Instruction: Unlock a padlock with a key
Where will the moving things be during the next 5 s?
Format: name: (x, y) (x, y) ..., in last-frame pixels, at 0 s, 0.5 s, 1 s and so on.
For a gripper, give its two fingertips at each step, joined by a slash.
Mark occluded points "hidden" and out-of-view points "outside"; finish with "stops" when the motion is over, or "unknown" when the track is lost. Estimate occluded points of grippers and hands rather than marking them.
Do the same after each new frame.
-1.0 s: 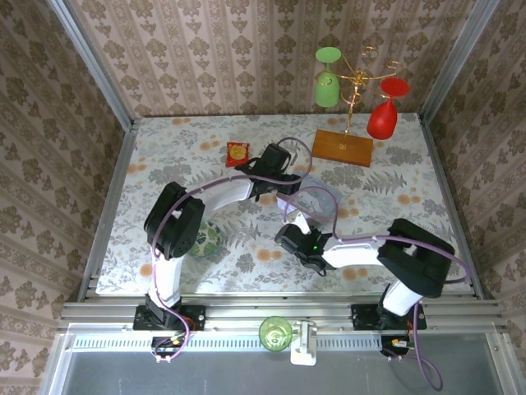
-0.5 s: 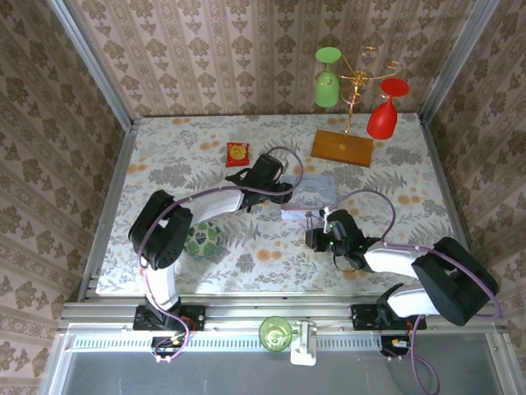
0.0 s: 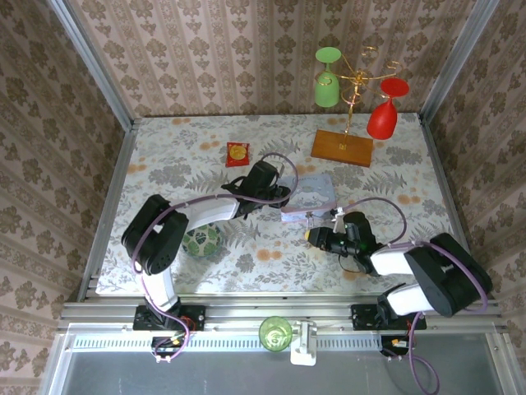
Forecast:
light blue tin box: (308, 197) (312, 199) (313, 197) (314, 195) (316, 195) (316, 195) (288, 188) (271, 184) stops
brass padlock with key: (310, 230) (317, 230) (321, 227) (326, 223) (331, 218) hidden (331, 230) stops
robot's left gripper: (274, 188)/(288, 191) (279, 190)/(289, 192) (281, 191)/(291, 193) (303, 184)/(313, 188) (305, 191)/(312, 194) (305, 192)/(311, 194) (275, 182)/(282, 184) (260, 173)/(271, 176) (243, 152)/(271, 157) (158, 198)/(191, 196) (149, 201)/(179, 197)
robot's right gripper: (308, 234)/(313, 235) (317, 233)/(322, 235) (319, 225)/(323, 227) (317, 226)/(321, 228) (329, 214)/(333, 217) (344, 203)/(348, 206) (331, 204)/(337, 206) (329, 230)/(334, 230) (322, 219)/(343, 219) (357, 198)/(389, 199) (361, 191)/(391, 192)

